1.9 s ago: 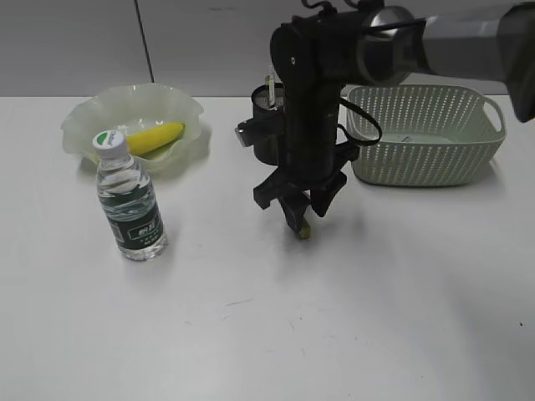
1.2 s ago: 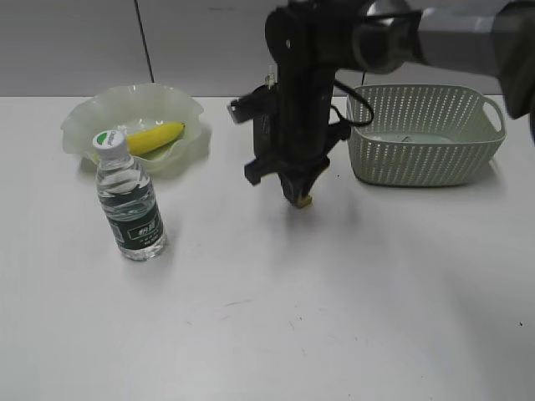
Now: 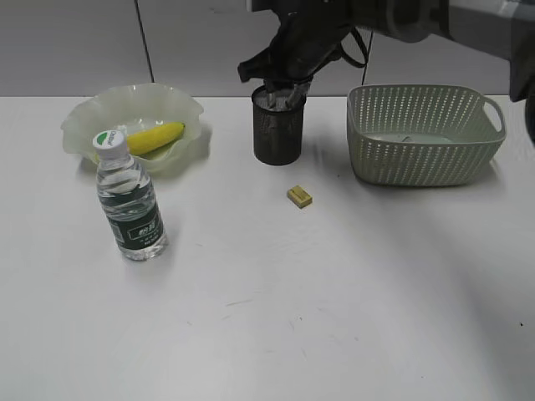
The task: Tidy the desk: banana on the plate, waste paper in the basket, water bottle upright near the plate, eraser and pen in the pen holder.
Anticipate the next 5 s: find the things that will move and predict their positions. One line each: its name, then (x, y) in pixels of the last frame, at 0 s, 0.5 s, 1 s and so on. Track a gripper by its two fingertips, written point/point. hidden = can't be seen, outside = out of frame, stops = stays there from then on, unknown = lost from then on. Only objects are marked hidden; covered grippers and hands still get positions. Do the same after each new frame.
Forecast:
robot's left gripper: outside outside outside outside outside outside (15, 99)/(42, 107) (205, 60)/(231, 70) (275, 113)/(304, 129) (283, 147)/(309, 165) (286, 166)/(312, 183)
robot's right gripper: (271, 87)/(278, 86) (259, 95)/(288, 89) (288, 80)/(321, 71) (354, 8)/outside outside outside stops

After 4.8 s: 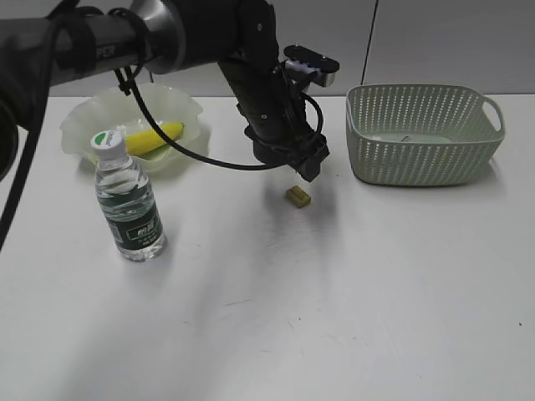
small yellow eraser: (299, 196) hidden hidden (306, 166) hidden hidden hidden hidden hidden hidden hidden
robot's left gripper: (284, 156)/(311, 173) (286, 179)/(311, 196) (289, 189)/(303, 199) (298, 181)/(312, 191) (279, 71)/(295, 79) (270, 84)/(285, 88) (267, 74)/(294, 82) (236, 31)/(267, 41) (188, 33)/(225, 39) (84, 74)/(125, 84) outside

